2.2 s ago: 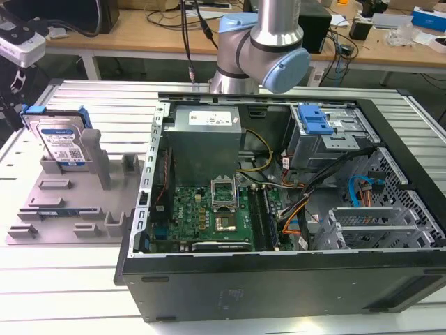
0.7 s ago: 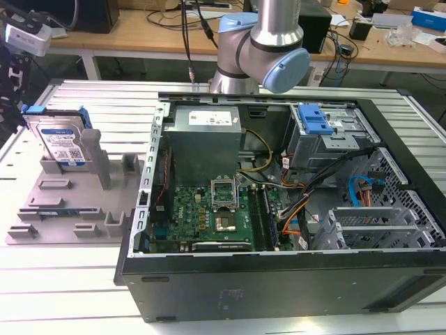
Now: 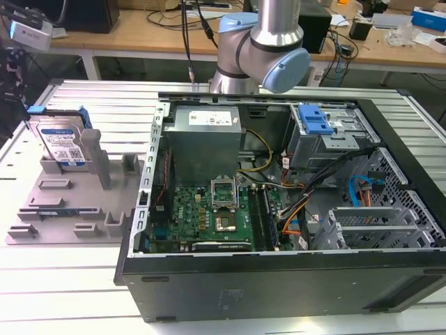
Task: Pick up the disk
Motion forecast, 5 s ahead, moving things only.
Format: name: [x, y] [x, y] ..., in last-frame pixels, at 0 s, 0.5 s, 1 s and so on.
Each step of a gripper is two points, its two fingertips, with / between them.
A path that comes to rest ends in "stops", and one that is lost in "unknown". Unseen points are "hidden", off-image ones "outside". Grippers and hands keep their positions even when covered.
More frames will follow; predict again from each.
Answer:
black two-finger gripper: [20, 131]/[26, 119] [21, 131]/[27, 119] [21, 131]/[27, 119] [21, 130]/[27, 118] [21, 125]/[28, 113] [22, 119]/[29, 107] [23, 114]/[30, 102] [23, 114]/[30, 102] [24, 114]/[31, 103] stops

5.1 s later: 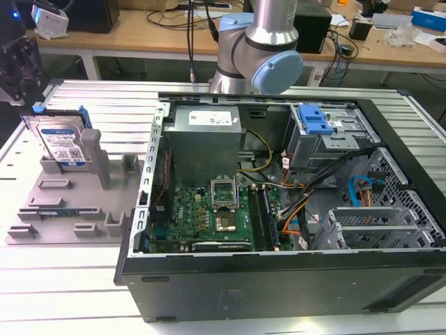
black two-finger gripper: [26, 117]/[33, 105] [28, 119]/[35, 107] [30, 120]/[36, 109] [31, 122]/[38, 111] [33, 124]/[38, 113] [34, 126]/[40, 115] [35, 128]/[41, 117] [36, 129]/[42, 118] stops

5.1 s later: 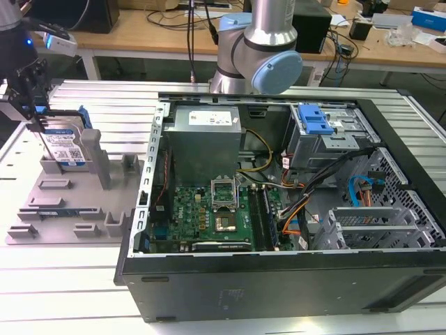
hard disk drive in blue caddy: [62, 142] [62, 142] [62, 142] [62, 142] [62, 142] [61, 139] [58, 129] [52, 116] [46, 101] [38, 83] [28, 60]
black two-finger gripper: [38, 132]/[43, 121] [40, 131]/[43, 123] [40, 131]/[43, 124] [40, 130]/[42, 123] [39, 130]/[42, 123] [38, 127]/[41, 120] [33, 117]/[36, 110] [25, 102]/[28, 95] [16, 85]/[19, 78] [5, 65]/[8, 58] outside

